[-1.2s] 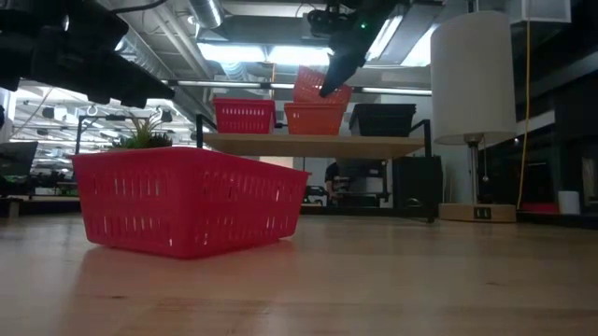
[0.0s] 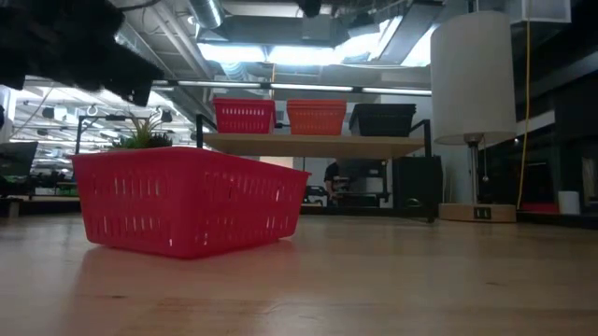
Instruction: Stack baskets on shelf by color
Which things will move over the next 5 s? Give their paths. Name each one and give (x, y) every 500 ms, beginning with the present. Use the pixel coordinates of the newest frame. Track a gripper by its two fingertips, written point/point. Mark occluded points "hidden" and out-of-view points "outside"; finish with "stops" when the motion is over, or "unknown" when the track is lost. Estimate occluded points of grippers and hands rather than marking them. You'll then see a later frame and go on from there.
red plastic basket: (190, 201) (190, 201) (190, 201) (190, 201) (222, 133) (254, 65) (256, 63) (251, 77) (247, 92) (245, 108) (245, 111)
robot's left gripper: (169, 81)/(162, 77) (117, 51)/(101, 43) (97, 23)/(68, 13) (187, 89)/(146, 76) (170, 214)/(132, 220) (236, 106)/(236, 106) outside (241, 54)/(241, 54) (243, 85)/(243, 85) (242, 81)/(242, 80) (222, 32)/(223, 29)
robot's right gripper: outside (415, 69)/(420, 77) (477, 76)/(479, 77) (473, 30)/(475, 33) (496, 9)/(493, 16) (491, 6)/(486, 11) (464, 77)/(462, 72) (443, 127)/(443, 124) (440, 134)/(440, 130) stops

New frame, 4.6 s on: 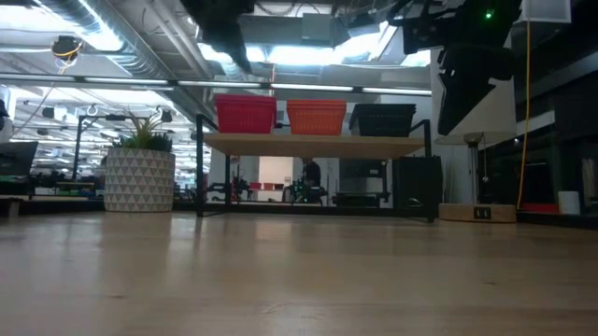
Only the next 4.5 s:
robot's left gripper: (243, 69)/(243, 68) (204, 32)/(204, 28) (159, 47)/(156, 39) (164, 55)/(160, 48) (162, 64)/(156, 58) (162, 73)/(156, 67) stops
robot's right gripper: (442, 134)/(441, 131) (448, 136)/(447, 133) (453, 158)/(451, 155) (422, 150)/(420, 149) (364, 130)/(362, 133) (395, 95)/(390, 102) (454, 109)/(446, 115) (472, 68)/(462, 74) (496, 74)/(481, 79) (496, 75)/(480, 80)

